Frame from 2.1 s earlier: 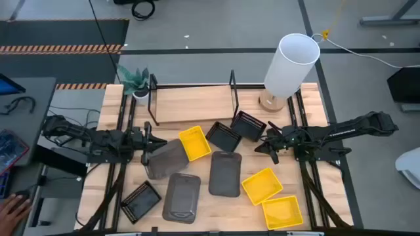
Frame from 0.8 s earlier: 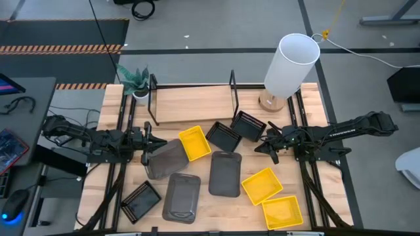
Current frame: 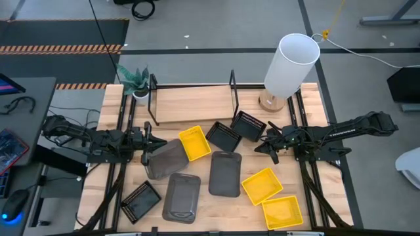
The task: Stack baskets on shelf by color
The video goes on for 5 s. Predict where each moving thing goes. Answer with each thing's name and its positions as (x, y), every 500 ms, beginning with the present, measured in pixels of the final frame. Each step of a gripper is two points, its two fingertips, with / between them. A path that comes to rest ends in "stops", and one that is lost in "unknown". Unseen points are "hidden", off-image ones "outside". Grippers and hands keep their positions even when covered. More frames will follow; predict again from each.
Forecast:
robot's right gripper: (254, 150)/(254, 150) (253, 147)/(253, 147) (253, 143)/(253, 143) (266, 143)/(266, 143) (269, 143)/(269, 142) (260, 151)/(260, 151) (267, 180)/(267, 179) (285, 195)/(285, 195) (293, 197)/(293, 196) (294, 200)/(292, 194) (291, 201)/(289, 194)

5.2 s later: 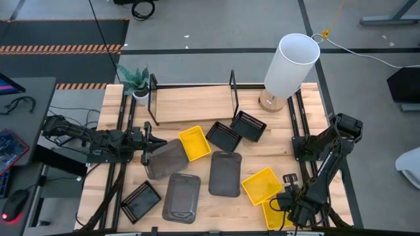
yellow plastic basket: (282, 212) (284, 214) (287, 216) (285, 212) (274, 195) (266, 187) stops
robot's right gripper: (290, 201)/(288, 195) (289, 200)/(289, 199) (293, 201)/(292, 201) (292, 197)/(292, 197) (279, 176)/(278, 176) (269, 167)/(268, 167) (268, 168)/(268, 168) (270, 171)/(269, 170) (270, 174)/(267, 170) (267, 175)/(262, 167) (262, 180)/(257, 171)

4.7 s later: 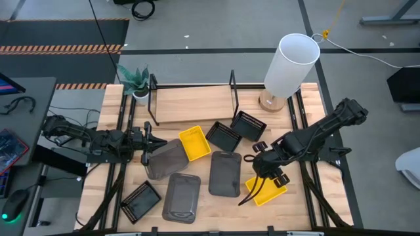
robot's right gripper: (265, 176)/(260, 168) (255, 182)/(252, 173) (241, 170)/(237, 162) (246, 145)/(242, 138) (243, 143)/(238, 137) (240, 146)/(235, 141) (239, 147)/(235, 143) (238, 146)/(237, 144) (237, 145)/(236, 144) (234, 141)/(233, 140) (241, 138)/(241, 138)

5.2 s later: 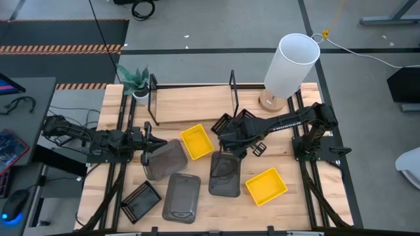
black plastic basket: (229, 130) (237, 128) (245, 125) (251, 123) stops
robot's right gripper: (243, 139)/(243, 138) (258, 140)/(258, 139) (268, 134)/(267, 133) (264, 131)/(263, 131) (267, 133)/(265, 131) (267, 136)/(264, 133) (251, 140)/(251, 136) (230, 149)/(229, 144) (213, 170)/(212, 165) (201, 195)/(200, 190) (195, 184)/(195, 177)

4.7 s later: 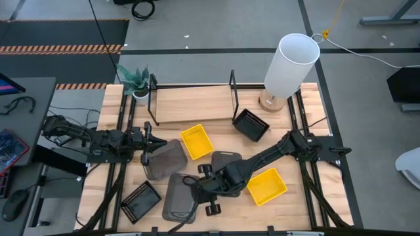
translucent grey tray: (182, 198) (182, 198) (182, 198) (182, 197) (183, 197) (184, 196) (198, 184) (211, 173) (220, 172) (222, 174) (221, 175)
robot's right gripper: (199, 196)/(198, 190) (192, 182)/(192, 172) (192, 179)/(192, 169) (193, 175)/(193, 171) (193, 175)/(193, 174) (191, 172)/(191, 171) (203, 159)/(203, 159) (221, 147)/(221, 146) (230, 147)/(230, 147) (230, 152)/(230, 152) (232, 156)/(233, 154)

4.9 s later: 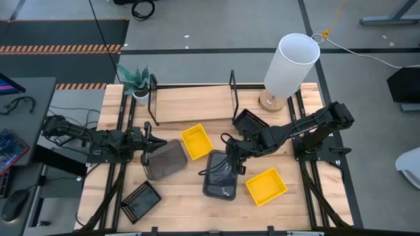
translucent grey tray: (164, 160) (164, 160) (164, 160) (164, 160) (164, 161) (167, 165) (177, 170) (182, 181) (183, 184) (186, 179) (189, 175)
robot's right gripper: (231, 155)/(232, 153) (234, 156)/(236, 149) (213, 164)/(214, 157) (188, 162)/(190, 155) (180, 151)/(182, 145) (181, 149)/(181, 147) (180, 151)/(180, 151) (179, 162)/(179, 161) (184, 164)/(184, 163) (182, 163)/(182, 163) (184, 154)/(184, 154)

